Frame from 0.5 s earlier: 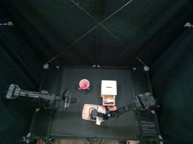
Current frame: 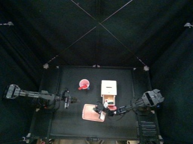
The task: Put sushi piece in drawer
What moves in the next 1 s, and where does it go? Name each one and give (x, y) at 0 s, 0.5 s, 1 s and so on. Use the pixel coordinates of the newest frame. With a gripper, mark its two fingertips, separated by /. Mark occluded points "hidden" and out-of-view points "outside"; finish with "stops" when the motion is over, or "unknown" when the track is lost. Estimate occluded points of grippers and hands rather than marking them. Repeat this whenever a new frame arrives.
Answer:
sushi piece: (95, 110) (106, 102) (106, 101)
right gripper: (94, 111)/(96, 108) (105, 103)/(107, 100) (105, 103)/(107, 100)

